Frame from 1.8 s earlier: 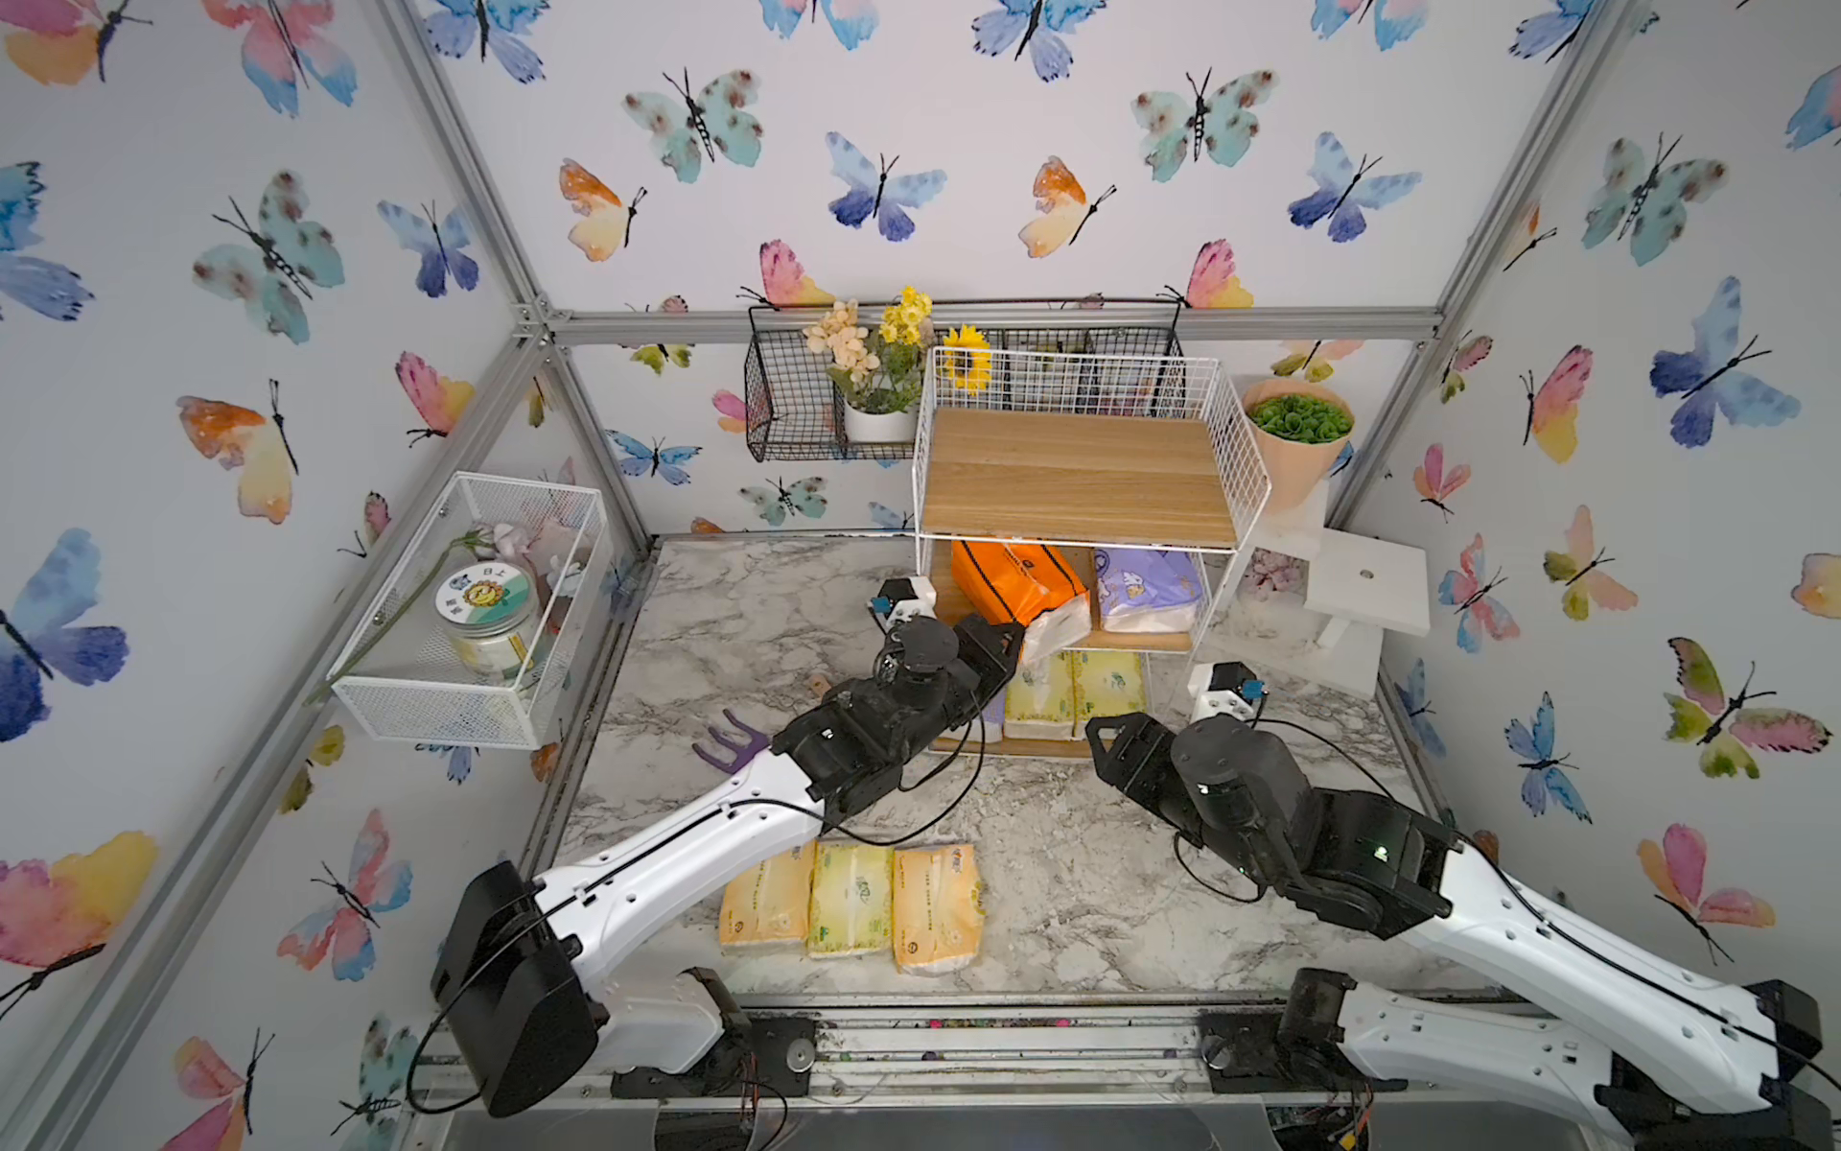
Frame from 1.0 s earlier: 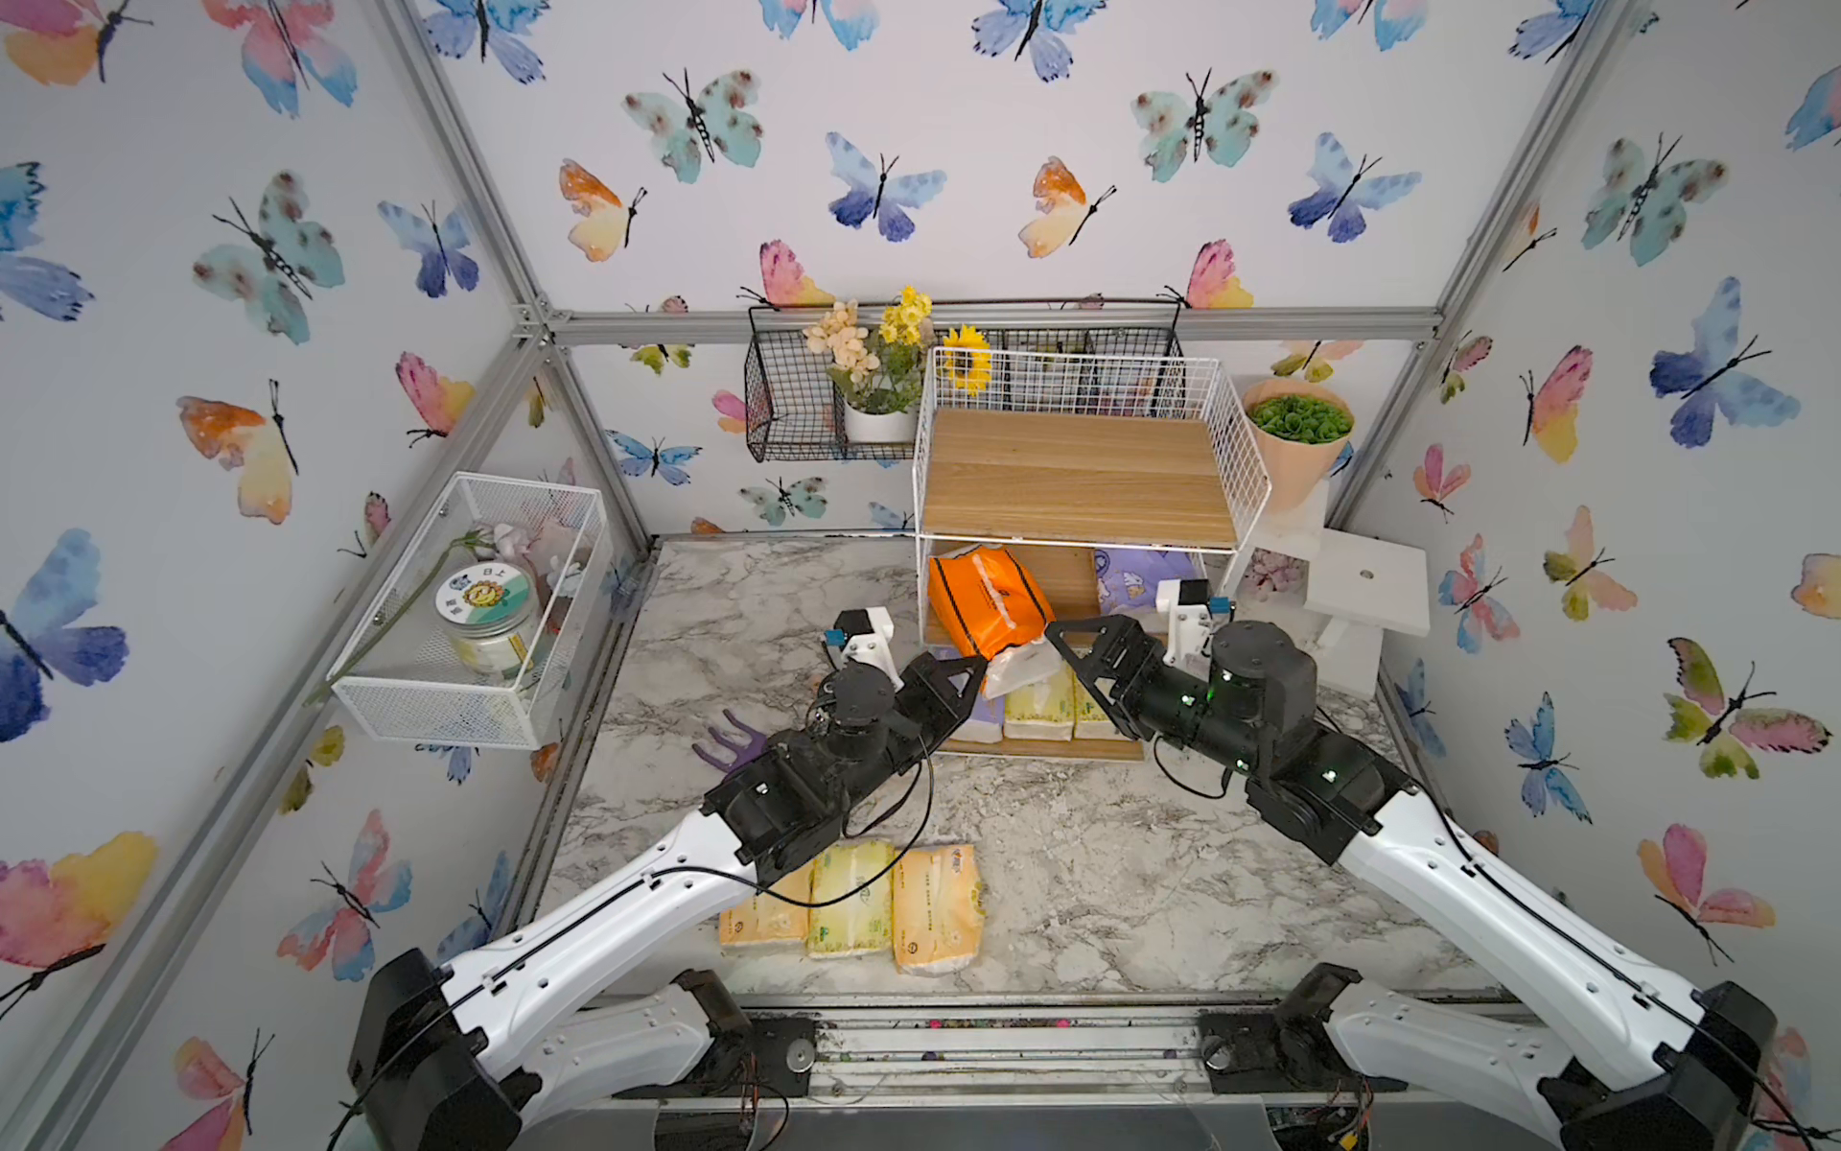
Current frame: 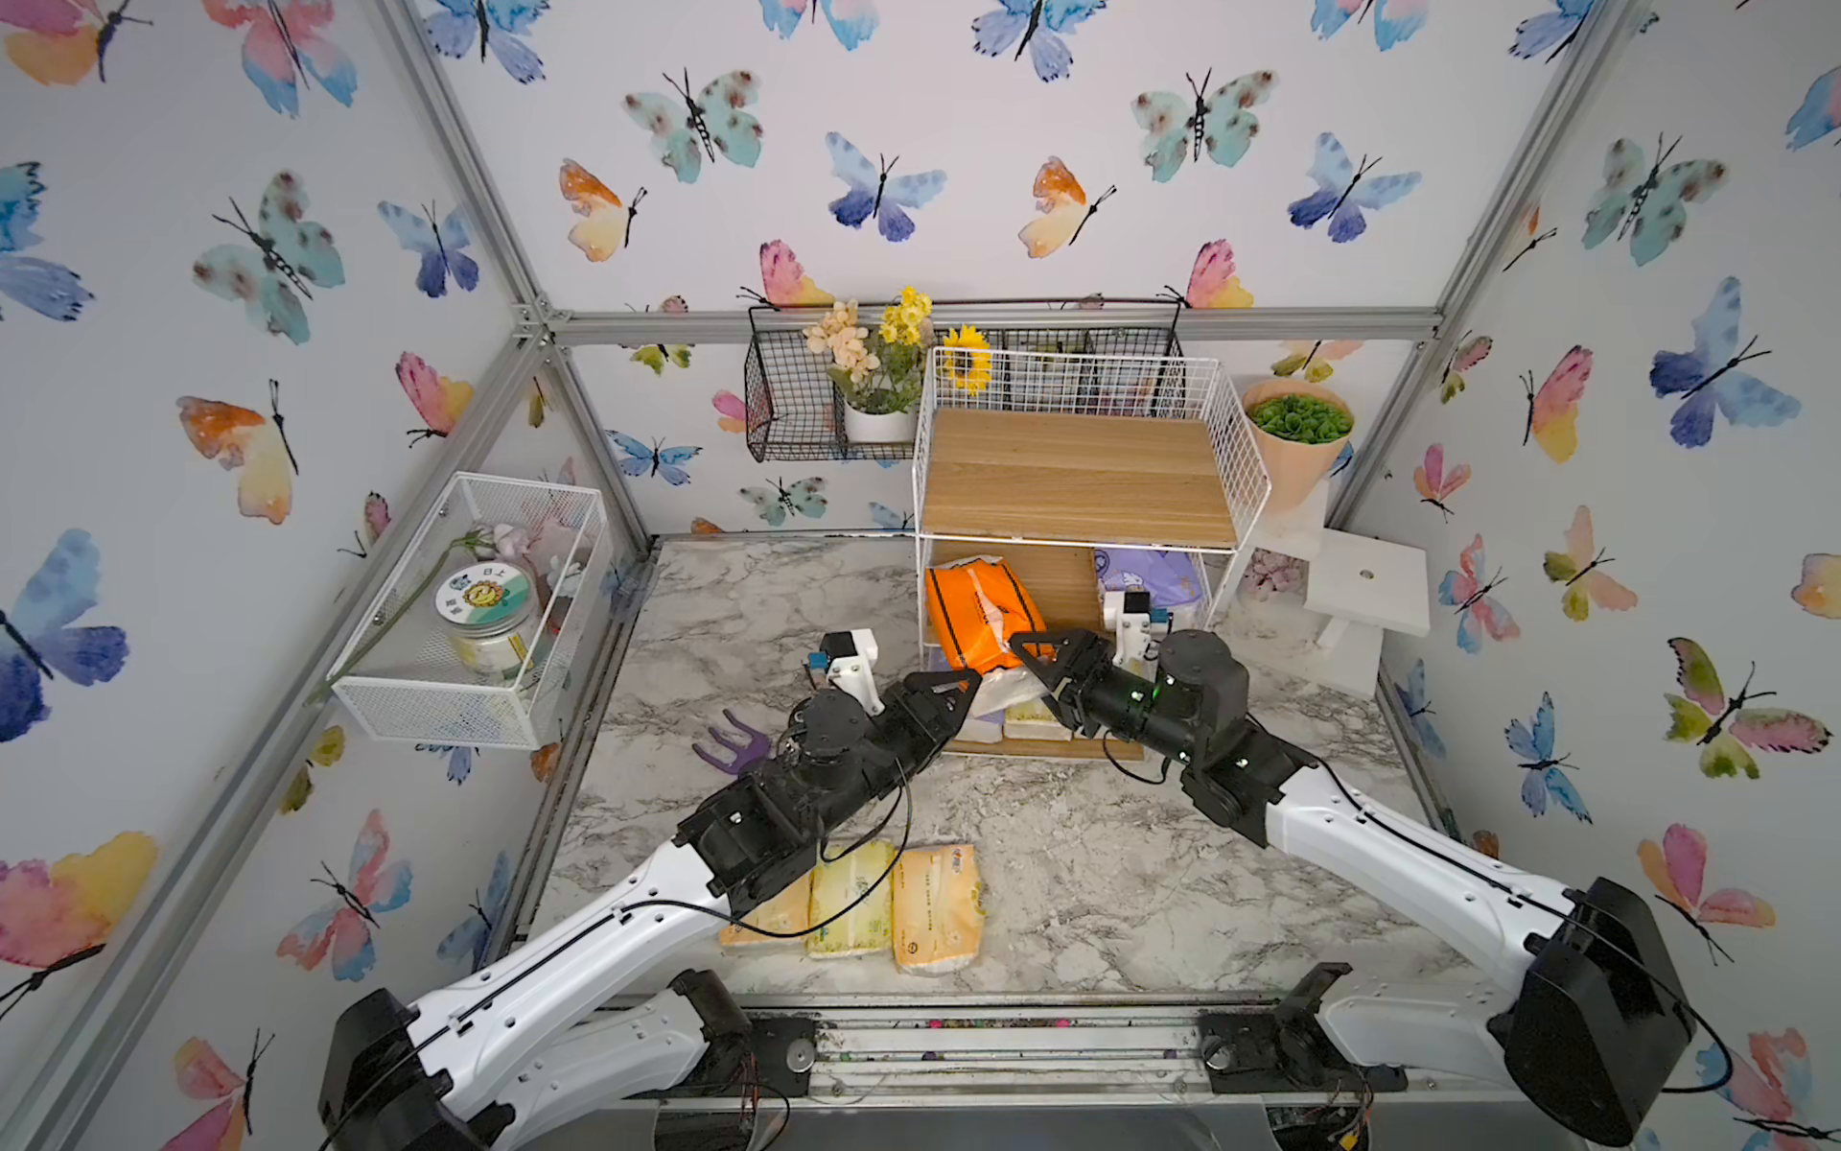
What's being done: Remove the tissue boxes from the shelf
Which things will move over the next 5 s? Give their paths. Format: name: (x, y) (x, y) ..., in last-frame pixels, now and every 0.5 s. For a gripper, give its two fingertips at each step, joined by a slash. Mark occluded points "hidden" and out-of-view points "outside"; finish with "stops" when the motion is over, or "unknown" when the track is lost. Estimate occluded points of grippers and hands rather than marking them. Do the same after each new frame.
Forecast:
bright orange tissue pack: (987, 630) (998, 639) (998, 647) (1000, 670) (1005, 702) (1018, 733) (1032, 760) (1056, 835) (1050, 882) (1024, 889) (1003, 889)
robot's left gripper: (963, 696)/(978, 676) (907, 686)/(929, 639) (955, 669)/(968, 634) (972, 666)/(977, 651) (982, 702)/(987, 695) (996, 730)/(999, 727) (994, 749)/(1010, 736) (915, 742)/(946, 711) (878, 752)/(908, 707) (878, 757)/(906, 708) (876, 770)/(903, 720)
robot's right gripper: (1012, 639)/(1019, 662) (1020, 652)/(1023, 665) (1026, 664)/(1028, 675) (1030, 678)/(1034, 692) (1054, 694)/(1071, 715) (1047, 729)/(1054, 742) (1043, 750)/(1047, 758) (1067, 823)/(1075, 830) (1058, 861)/(1069, 871) (1016, 860)/(1047, 877) (1053, 886)/(1080, 896)

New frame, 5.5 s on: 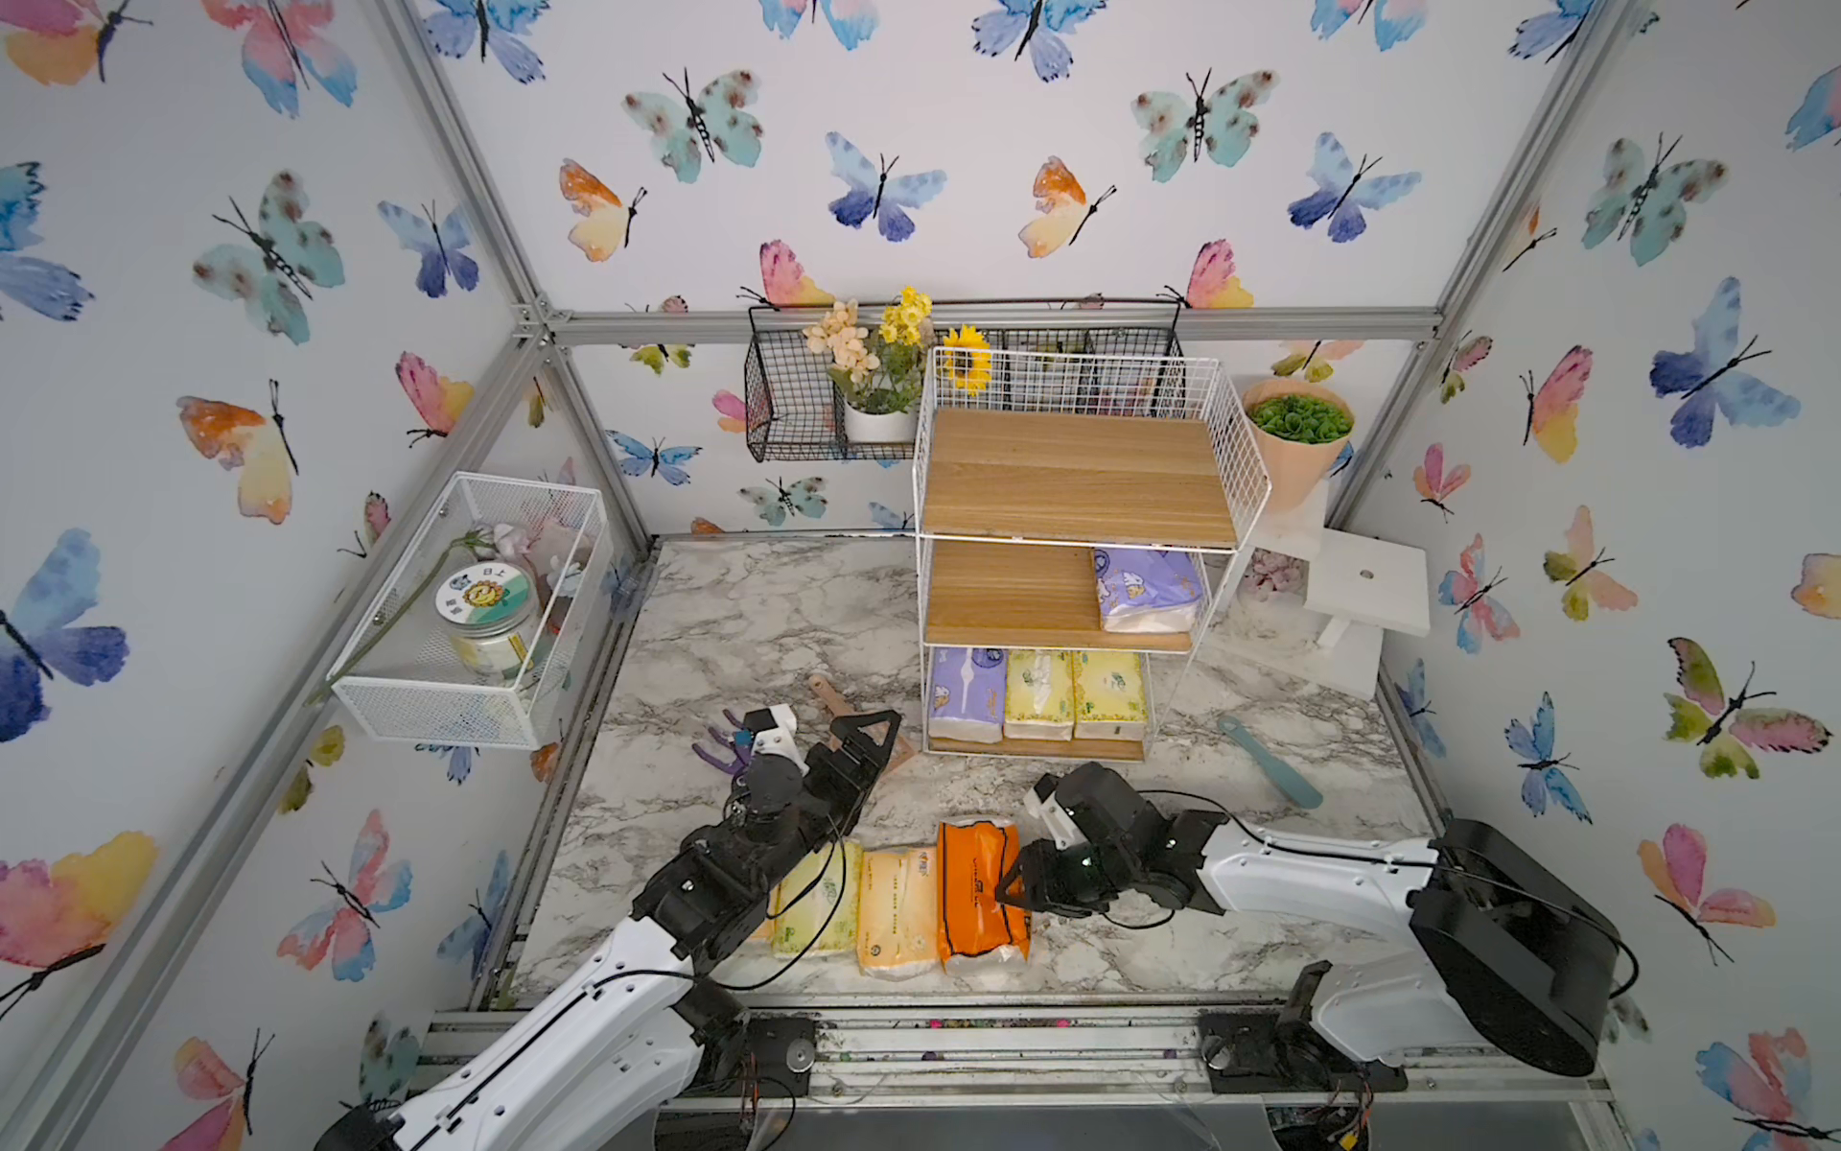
bright orange tissue pack: (984, 889) (934, 889) stops
purple tissue pack: (1148, 584) (1148, 584) (1148, 584) (1148, 584) (1148, 584) (1148, 584) (1148, 584) (1131, 592) (1109, 604) (1086, 618) (1088, 635)
pale orange tissue pack: (897, 906) (845, 909) stops
yellow-green tissue pack: (814, 898) (764, 902) stops
pale orange tissue pack: (731, 892) (683, 892) (670, 892) (670, 892) hidden hidden (670, 892) stops
robot's left gripper: (871, 767)/(897, 716) (860, 774)/(884, 721) (889, 743)/(912, 707) (1045, 664)/(1078, 644) (1076, 633)/(1106, 614) (1083, 596)/(1104, 582) (1093, 596)/(1106, 587) (1098, 595)/(1100, 594) (1058, 614)/(1060, 613) (1037, 636)/(1040, 634) (1037, 645)/(1039, 644)
robot's right gripper: (985, 889)/(1007, 894) (918, 892)/(944, 895) (989, 831)/(1027, 835) (1138, 788)/(1171, 814) (1188, 771)/(1227, 803) (1189, 771)/(1229, 801) (1170, 768)/(1213, 793) (1108, 757)/(1155, 776) (1114, 688)/(1149, 720) (1122, 638)/(1137, 671) (1104, 650)/(1110, 670)

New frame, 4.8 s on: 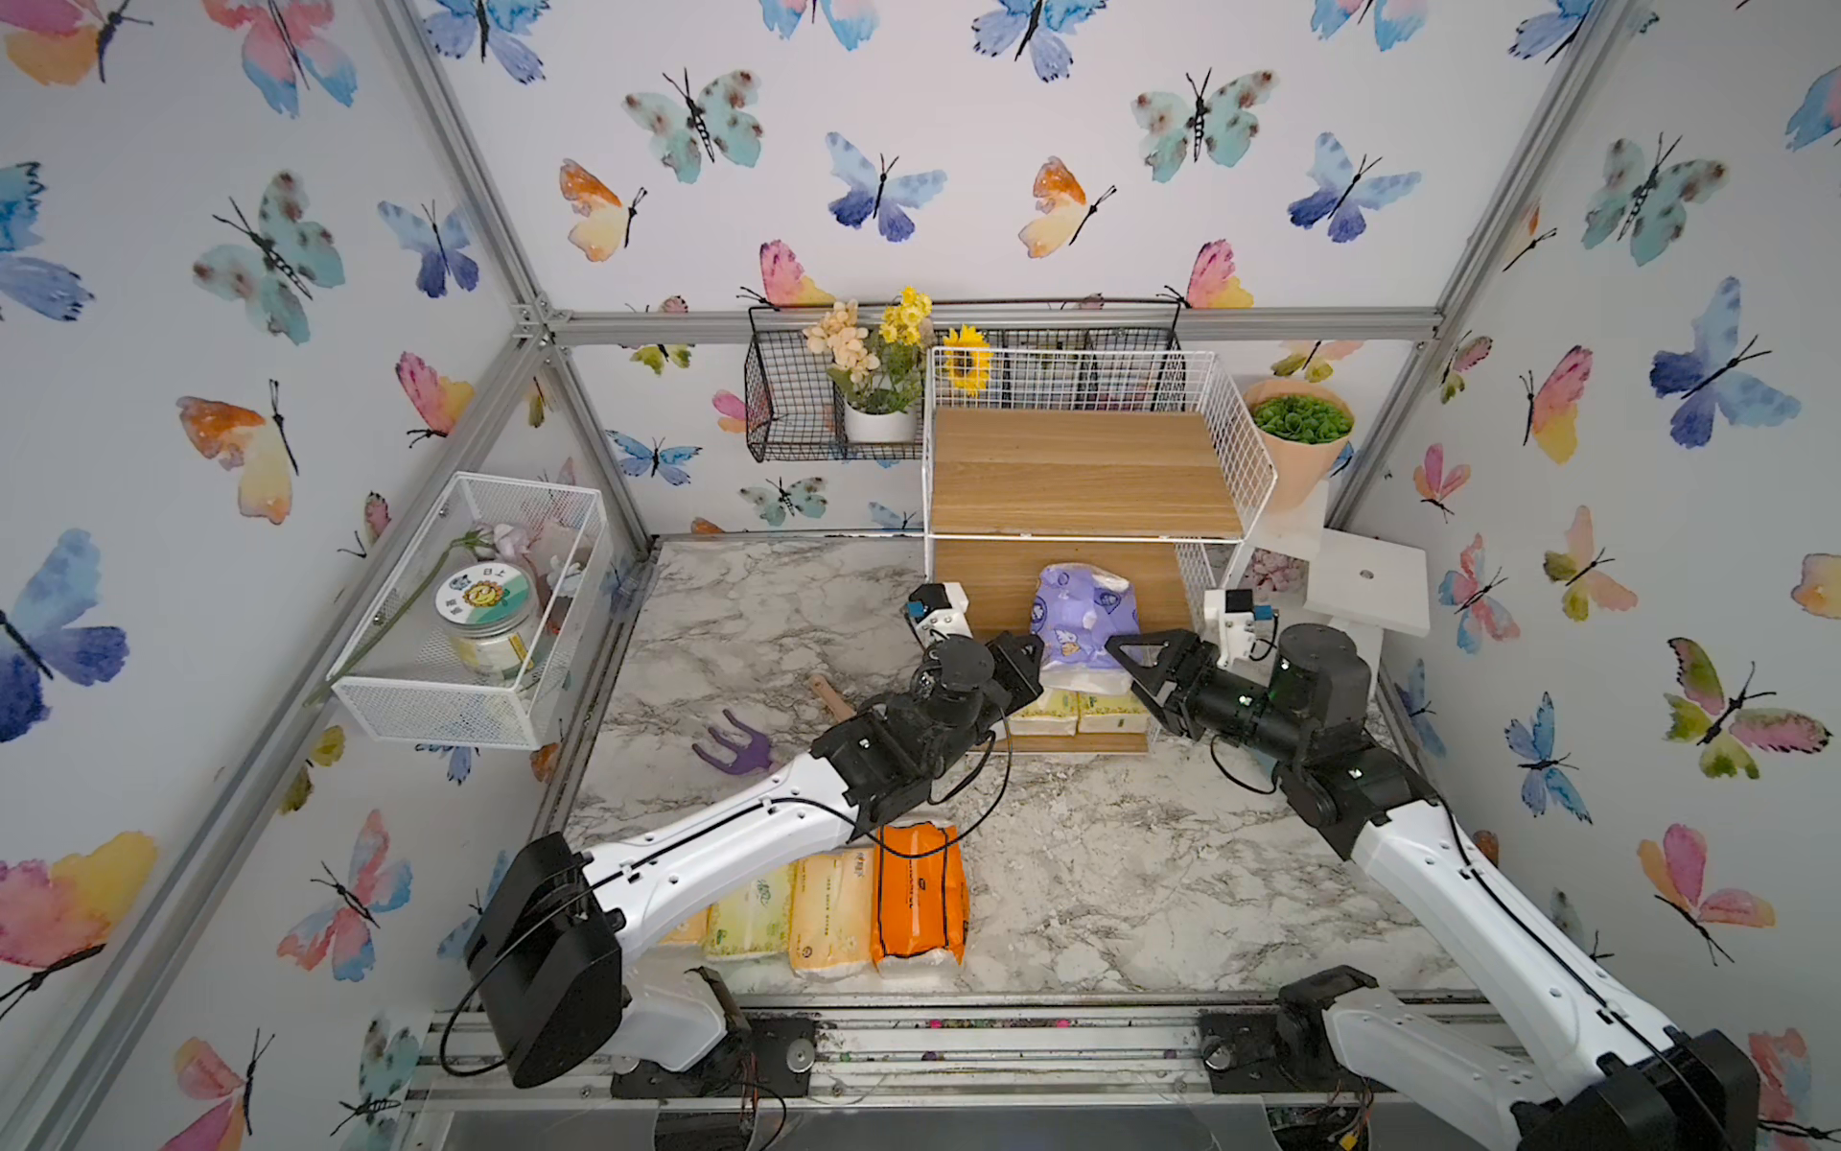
purple tissue pack: (1085, 624) (1093, 651) (1101, 677) (1067, 777) (1044, 849) (1030, 892) (1027, 893) (1012, 900) (998, 906) stops
robot's left gripper: (1036, 643)/(1038, 642) (1028, 653)/(1042, 643) (949, 675)/(984, 638) (869, 730)/(897, 683) (857, 753)/(884, 703) (867, 756)/(895, 706) (870, 761)/(898, 712) (872, 759)/(900, 710) (875, 759)/(902, 710) (870, 766)/(897, 716) (862, 776)/(884, 724)
robot's right gripper: (1113, 643)/(1121, 667) (1105, 659)/(1109, 670) (1122, 706)/(1126, 711) (1067, 828)/(1074, 831) (1031, 895)/(1056, 903) (1062, 873)/(1102, 886) (1038, 885)/(1057, 890) (1031, 912)/(1039, 913) (1012, 915)/(1016, 916) (1011, 865)/(1046, 871) (982, 762)/(1006, 790)

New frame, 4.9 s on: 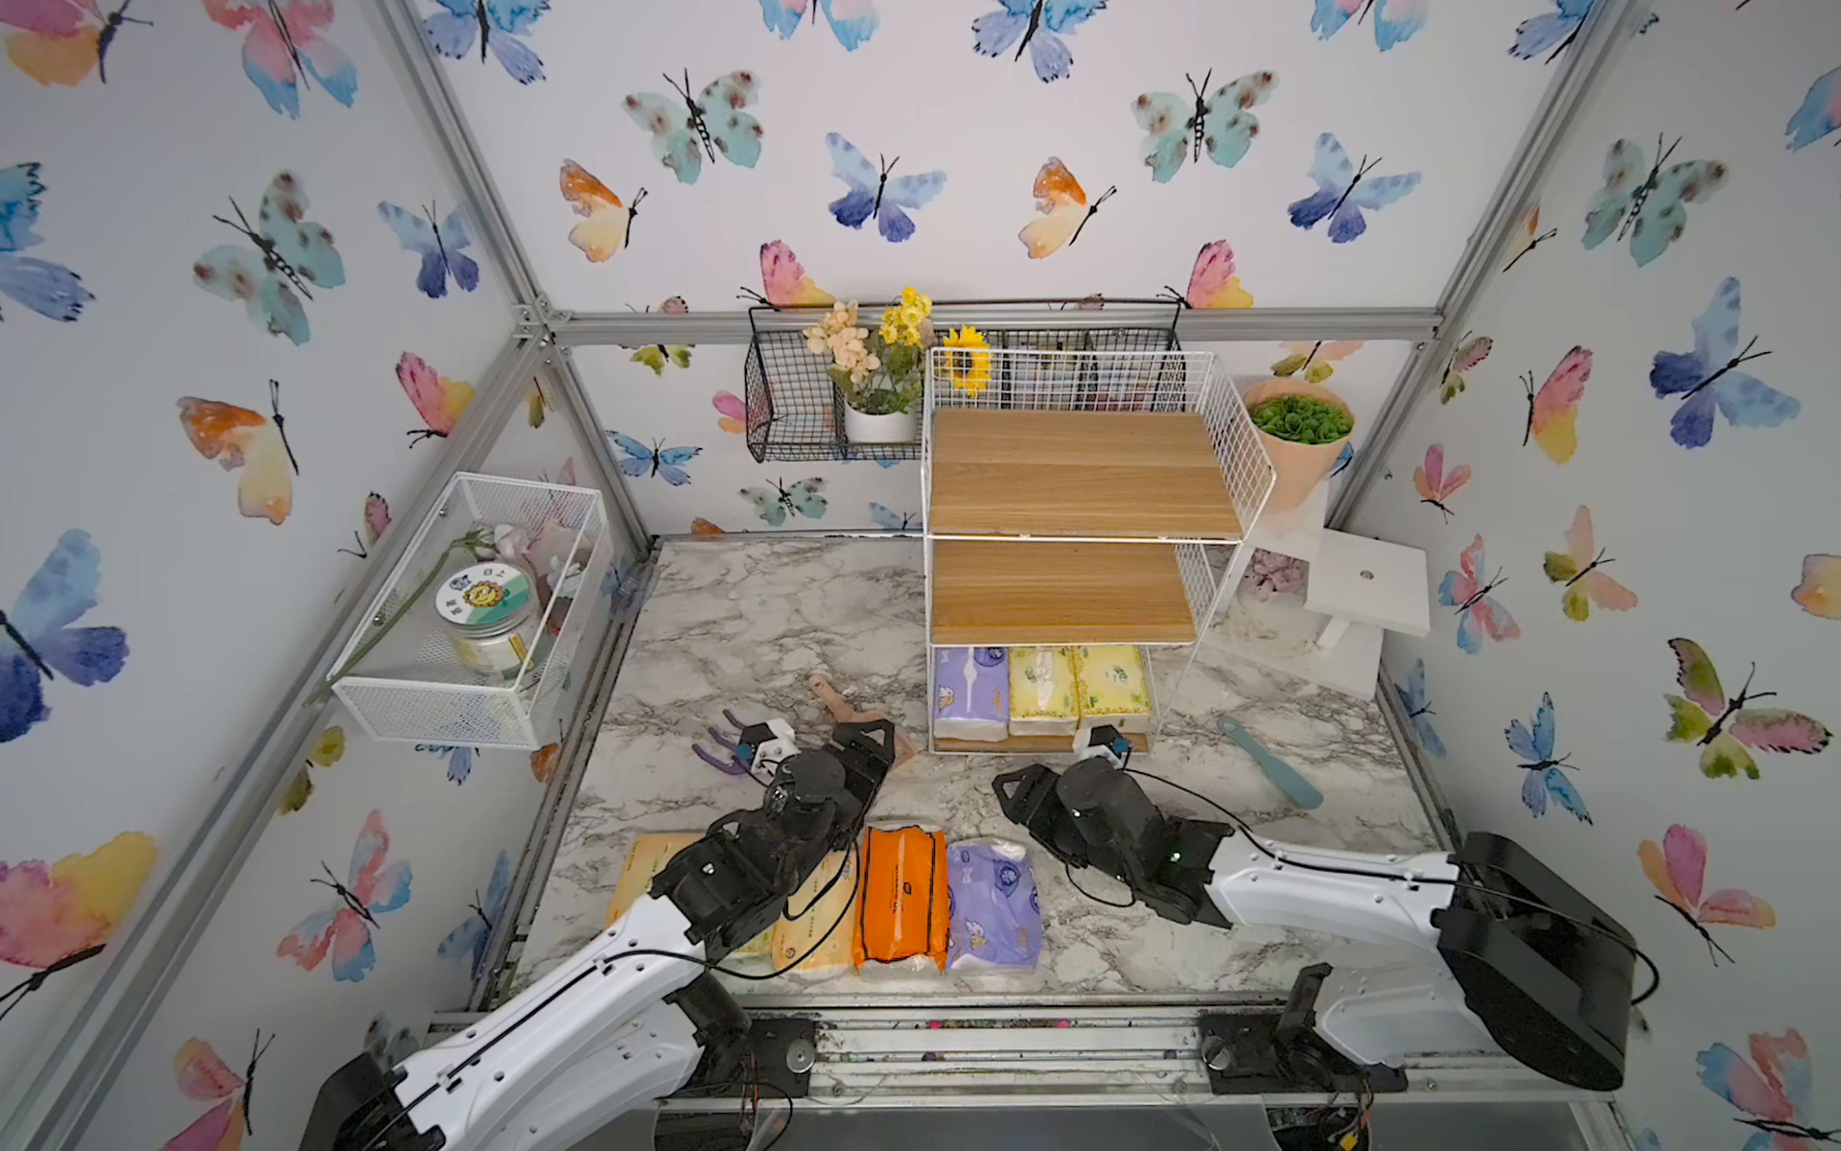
purple tissue pack: (969, 688) (969, 688) (969, 688) (969, 688) (969, 688) (972, 711) (976, 729) (977, 741) stops
robot's left gripper: (866, 776)/(889, 725) (840, 779)/(860, 726) (825, 788)/(844, 734) (826, 788)/(844, 735) (828, 790)/(847, 737) (861, 796)/(883, 744) (878, 795)/(900, 759) (887, 794)/(914, 772) (903, 796)/(929, 777) (921, 789)/(937, 779) (926, 783)/(942, 772)
robot's right gripper: (988, 773)/(1014, 799) (977, 719)/(992, 749) (991, 699)/(1000, 722) (992, 706)/(998, 718) (991, 708)/(992, 710) (997, 729)/(998, 730) (1006, 768)/(1013, 775) (996, 741)/(1029, 757) (982, 758)/(1012, 771) (976, 766)/(994, 774) (977, 767)/(984, 771)

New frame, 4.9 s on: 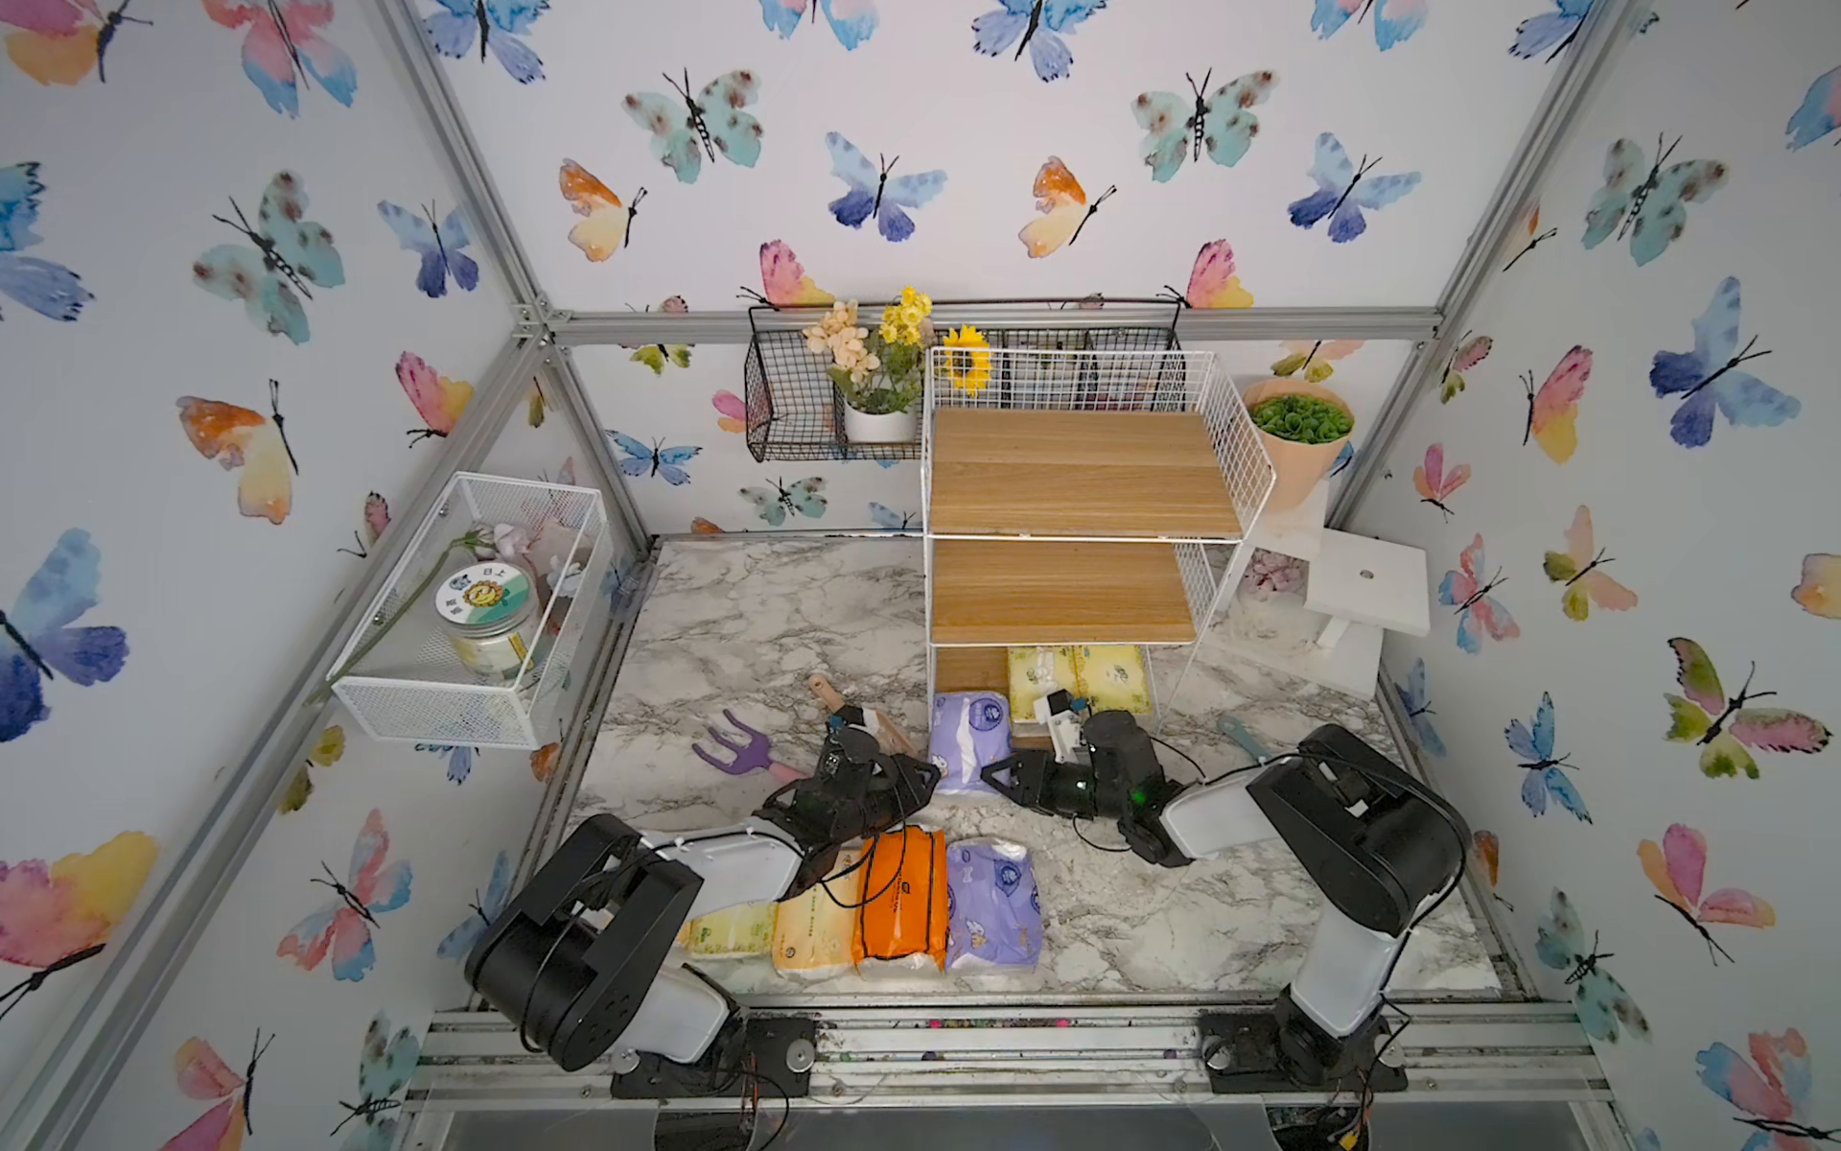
bright orange tissue pack: (903, 895) (903, 895) (903, 895) (903, 895) (903, 895) (903, 895) (903, 895) (899, 895) (873, 898) (864, 900) (855, 902)
purple tissue pack: (992, 904) (992, 904) (992, 904) (992, 904) (992, 904) (992, 904) (992, 904) (989, 904) (962, 904) (953, 905) (944, 906)
purple tissue pack: (969, 742) (983, 750) (1026, 786) (1078, 848) (1094, 885) (1097, 890) (1096, 892) (1075, 895) (1049, 895) (1041, 897) (1032, 899)
pale orange tissue pack: (814, 909) (814, 909) (814, 909) (814, 909) (814, 909) (814, 909) (814, 909) (810, 910) (784, 912) (776, 913) (768, 914)
yellow-green tissue pack: (733, 904) (733, 904) (733, 904) (733, 904) (733, 904) (733, 904) (733, 904) (730, 904) (704, 904) (694, 904) (685, 904)
pale orange tissue pack: (656, 892) (656, 892) (656, 892) (656, 892) (656, 892) (656, 892) (656, 892) (652, 892) (626, 895) (617, 895) (607, 895)
robot's left gripper: (927, 782)/(941, 773) (894, 753)/(927, 728) (857, 765)/(889, 732) (852, 766)/(885, 733) (852, 767)/(883, 733) (851, 766)/(881, 731) (855, 768)/(885, 735) (861, 769)/(890, 736) (869, 770)/(897, 736) (928, 796)/(957, 767) (977, 756)/(1010, 736)
robot's right gripper: (977, 768)/(984, 771) (985, 761)/(992, 763) (1039, 811)/(1046, 811) (1105, 882)/(1117, 884) (1099, 913)/(1111, 916) (1116, 860)/(1159, 879) (1119, 867)/(1142, 884) (1085, 869)/(1097, 875) (1058, 874)/(1069, 879) (1054, 851)/(1083, 865) (1153, 761)/(1181, 785)

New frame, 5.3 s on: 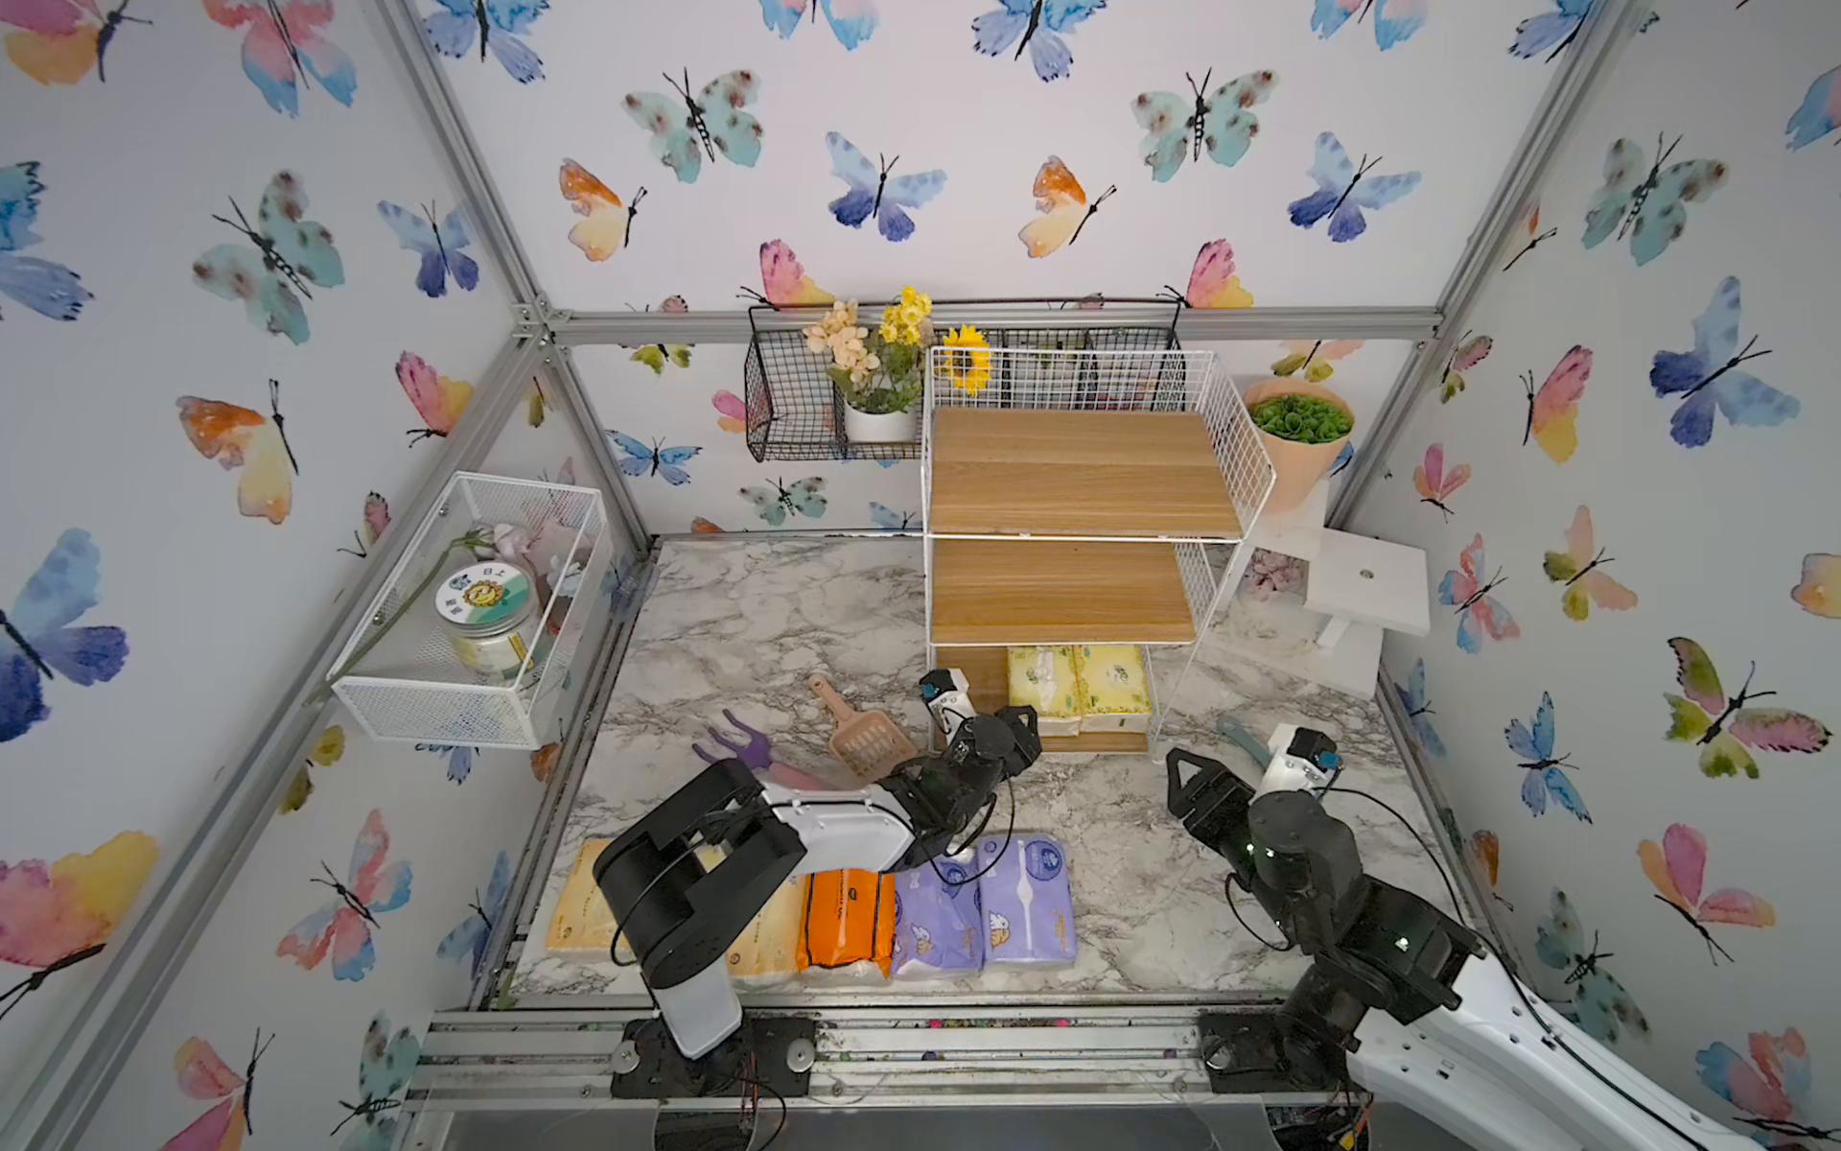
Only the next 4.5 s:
yellow tissue pack: (1041, 688) (1041, 686) (1041, 685) (1035, 685) (1028, 691) (1023, 696) (1015, 705) (995, 726) (1009, 741) (1020, 750)
robot's left gripper: (1003, 728)/(1032, 711) (1008, 722)/(1029, 706) (1013, 715)/(1021, 708) (1016, 711)/(1017, 709) (1013, 721)/(1015, 719) (1019, 733)/(1020, 731) (1014, 733)/(1015, 731) (988, 754)/(989, 752) (1001, 766)/(1002, 764) (1011, 777)/(1012, 775)
robot's right gripper: (1168, 751)/(1199, 776) (1169, 752)/(1202, 777) (1163, 757)/(1197, 782) (1119, 776)/(1156, 803) (1094, 749)/(1119, 784) (1090, 742)/(1112, 777) (1102, 751)/(1123, 787) (1082, 750)/(1102, 785) (1054, 755)/(1067, 789) (1045, 756)/(1053, 784)

